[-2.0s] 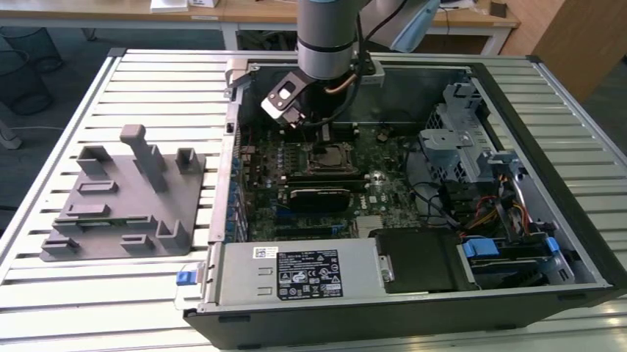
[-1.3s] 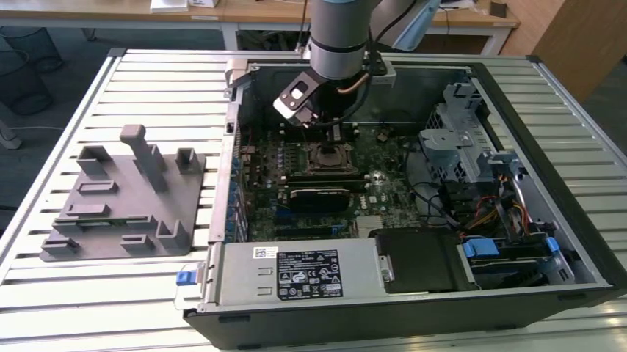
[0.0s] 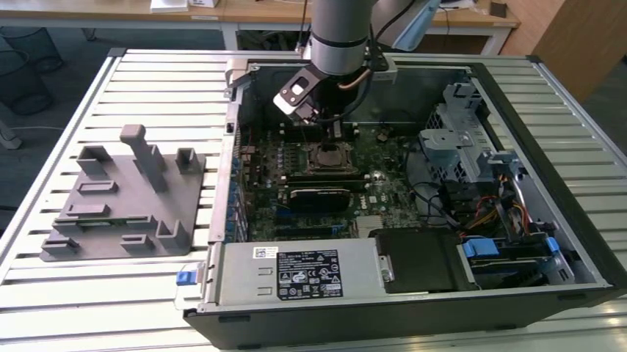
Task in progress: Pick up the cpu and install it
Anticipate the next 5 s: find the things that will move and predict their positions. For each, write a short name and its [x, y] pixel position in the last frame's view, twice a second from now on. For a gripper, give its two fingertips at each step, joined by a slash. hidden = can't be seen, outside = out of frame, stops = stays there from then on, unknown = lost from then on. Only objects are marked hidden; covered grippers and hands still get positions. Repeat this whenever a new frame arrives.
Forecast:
gripper: [327, 153]/[327, 153] [327, 150]/[327, 150] [328, 147]/[328, 146] [328, 142]/[328, 142] stops

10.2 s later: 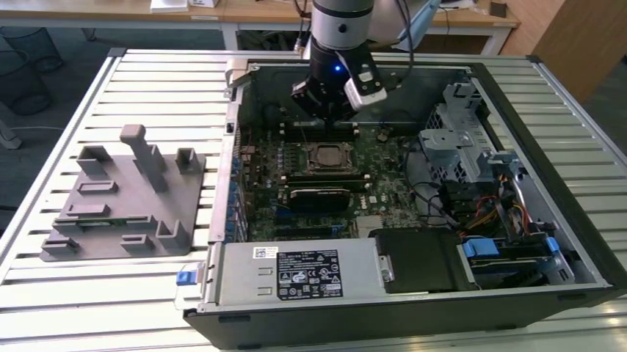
gripper: [327, 138]/[327, 138] [327, 138]/[327, 138] [325, 138]/[324, 138] [314, 138]/[314, 138] [308, 138]/[307, 139] [297, 139]/[297, 139] [295, 138]/[294, 138] [294, 135]/[294, 135] [294, 132]/[294, 132] stops

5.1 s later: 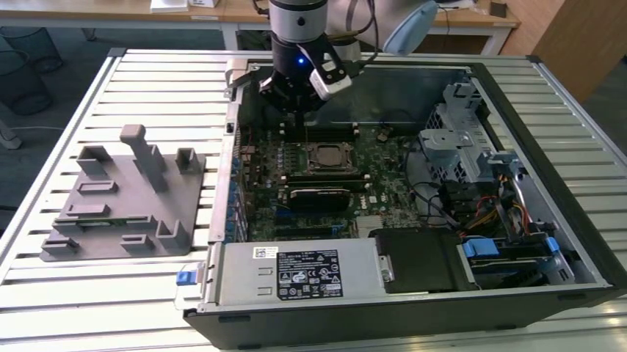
thin metal CPU socket lever: [308, 133] [313, 134] [318, 135] [323, 136] stops
gripper: [299, 131]/[298, 131] [302, 131]/[302, 131] [308, 131]/[308, 131] [312, 130]/[312, 130] [312, 129]/[312, 129] [314, 131]/[314, 131] [318, 132]/[317, 132] stops

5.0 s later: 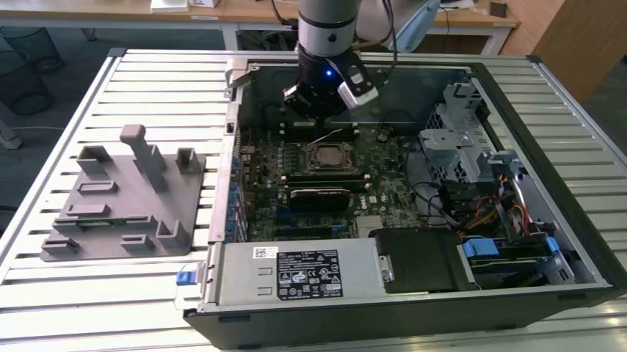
gripper: [318, 134]/[318, 134] [318, 135]/[318, 135] [319, 135]/[319, 135] [322, 136]/[321, 136] [323, 136]/[323, 136] [326, 136]/[325, 136] [327, 136]/[327, 136] [329, 136]/[329, 136] [330, 138]/[330, 138] stops

